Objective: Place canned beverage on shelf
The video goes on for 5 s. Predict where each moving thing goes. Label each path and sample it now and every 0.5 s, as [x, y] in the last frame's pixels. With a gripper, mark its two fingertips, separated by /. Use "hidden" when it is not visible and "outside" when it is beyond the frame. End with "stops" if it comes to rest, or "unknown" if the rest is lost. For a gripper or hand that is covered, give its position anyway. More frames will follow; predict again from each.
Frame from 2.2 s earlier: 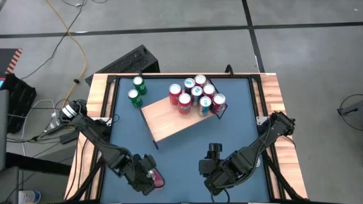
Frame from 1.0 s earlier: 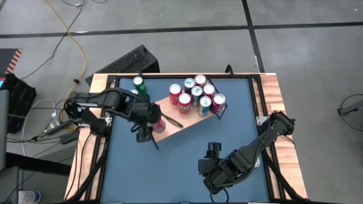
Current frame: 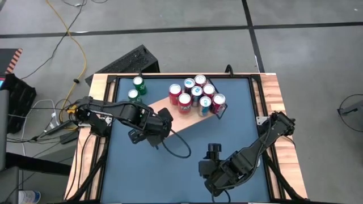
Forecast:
robot's left gripper: [162, 124]/[152, 132] [164, 146]/[152, 152] [158, 169]/[146, 171] [161, 178]/[149, 177] [162, 184]/[150, 182] [161, 187]/[147, 186] [163, 185]/[149, 184] [165, 183]/[150, 183] [168, 175]/[153, 177] [164, 171]/[154, 179] [145, 180]/[146, 194]
robot's right gripper: [204, 173]/[204, 159] [204, 173]/[204, 159] [202, 176]/[202, 162] [203, 177]/[203, 163] [203, 178]/[203, 164] [202, 179]/[202, 165] [202, 179]/[202, 166] [202, 179]/[202, 166] [199, 181]/[198, 167] [184, 191]/[178, 177] [167, 184]/[160, 171]

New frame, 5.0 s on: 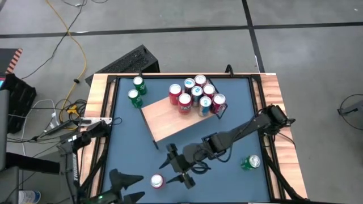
red soda can: [158, 182] [158, 182] [158, 182] [158, 182] [158, 182] [158, 182] [158, 182] [158, 182] hidden hidden [191, 137]
robot's right gripper: [167, 184]/[160, 171] [160, 187]/[154, 174] [153, 195]/[145, 181] [157, 191]/[149, 176] [158, 188]/[150, 174] [158, 190]/[151, 177] [158, 188]/[153, 178] [160, 184]/[156, 176] [174, 176]/[170, 167] [185, 165]/[182, 155] [189, 140]/[191, 130]

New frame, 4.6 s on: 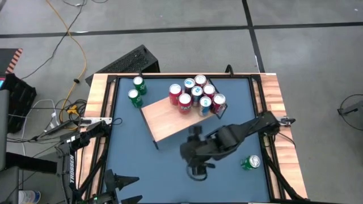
red soda can: hidden [191, 137] [197, 125] [193, 125] [191, 117] [190, 118] [190, 119] [192, 115] stops
robot's right gripper: [185, 158]/[184, 148] [190, 139]/[191, 129] [201, 128]/[202, 117] [194, 126]/[195, 117] [192, 118]/[193, 109] [190, 118]/[191, 109] [190, 120]/[191, 111] [192, 117]/[193, 107] [191, 117]/[193, 106] [190, 120]/[191, 108] [189, 115]/[190, 103]

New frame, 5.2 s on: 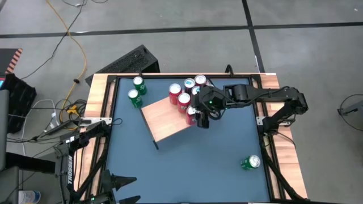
robot's left gripper: [138, 182]/[141, 198] [139, 181]/[142, 198] [140, 180]/[142, 197] [139, 180]/[142, 197] [139, 180]/[142, 197] [140, 171]/[146, 188] [136, 90]/[145, 104] [121, 59]/[130, 68] [134, 59]/[144, 66] [136, 68]/[144, 74] [134, 72]/[143, 78]
robot's right gripper: [189, 115]/[190, 103] [192, 112]/[193, 99] [209, 94]/[213, 82] [207, 95]/[211, 84] [204, 93]/[208, 82] [194, 111]/[197, 96] [199, 116]/[200, 101] [201, 112]/[203, 98] [207, 111]/[209, 97] stops

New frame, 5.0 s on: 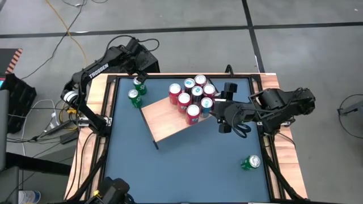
green soda can: [140, 86] [140, 86] [140, 86] [139, 82] [142, 83] [148, 94] [153, 112] [158, 112] [159, 108] [157, 107] [158, 100]
robot's left gripper: [134, 72]/[143, 78] [134, 79]/[143, 86] [136, 81]/[143, 87] [135, 79]/[142, 85] [133, 79]/[141, 85] [140, 87]/[145, 96] [146, 104]/[150, 114] [152, 103]/[155, 114] [153, 101]/[158, 111] [151, 99]/[156, 109] [151, 92]/[156, 102]
robot's right gripper: [209, 112]/[212, 98] [210, 113]/[212, 99] [210, 113]/[212, 99] [210, 113]/[212, 99] [210, 112]/[212, 99] [204, 112]/[206, 98] [197, 117]/[197, 103] [196, 120]/[196, 106] [199, 121]/[199, 108] stops

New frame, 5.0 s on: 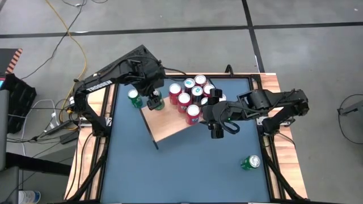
robot's left gripper: [151, 92]/[156, 102] [153, 95]/[157, 104] [153, 93]/[158, 105] [149, 88]/[154, 101] [138, 80]/[146, 92] [131, 82]/[139, 93] [127, 82]/[136, 94] [126, 83]/[134, 94] stops
robot's right gripper: [200, 121]/[200, 108] [200, 121]/[200, 108] [200, 121]/[200, 108] [200, 121]/[200, 108] [194, 121]/[193, 108] [160, 111]/[160, 97] [156, 92]/[158, 79] [154, 94]/[155, 81] [152, 99]/[153, 87] stops

